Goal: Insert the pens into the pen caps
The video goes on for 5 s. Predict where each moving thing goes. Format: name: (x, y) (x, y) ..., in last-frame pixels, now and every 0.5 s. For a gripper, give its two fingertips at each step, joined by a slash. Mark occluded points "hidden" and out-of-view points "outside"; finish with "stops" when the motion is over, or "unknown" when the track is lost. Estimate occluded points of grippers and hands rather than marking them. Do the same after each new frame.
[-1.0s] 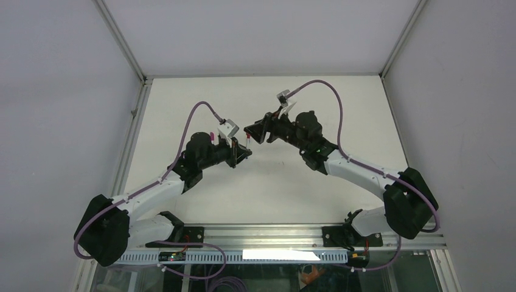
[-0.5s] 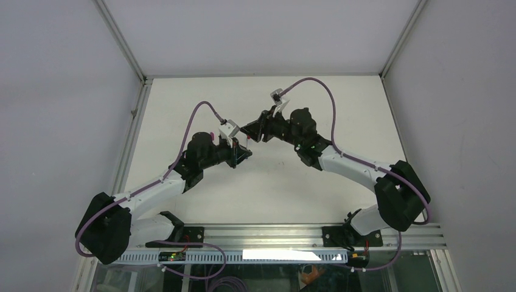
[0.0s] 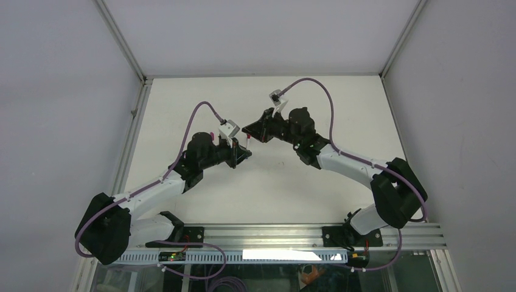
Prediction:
white pen with red tip: (248, 147) (246, 143) (243, 142) (240, 141) (237, 140) (234, 138) (232, 138) (231, 137) (232, 122) (230, 145) (231, 148)
red pen cap: (248, 135) (247, 132) (245, 131) (242, 129) (239, 128) (236, 126) (235, 126) (234, 125) (235, 109) (231, 133) (232, 136)
robot's left gripper: (250, 152)/(251, 152) (249, 149)/(249, 149) (246, 145)/(247, 146) (242, 145)/(242, 145) (239, 143)/(240, 144) (236, 140)/(237, 141) (234, 140)/(235, 140) (233, 139)/(233, 140) (233, 121)/(234, 121) (231, 154)/(232, 154) (232, 156)/(233, 156)
robot's right gripper: (243, 128)/(244, 128) (242, 126)/(244, 126) (240, 123)/(241, 123) (237, 125)/(238, 124) (234, 124)/(235, 123) (231, 122)/(232, 122) (230, 122)/(231, 122) (229, 122)/(230, 122) (232, 120)/(245, 114) (299, 93)/(323, 88) (287, 128)/(311, 125)

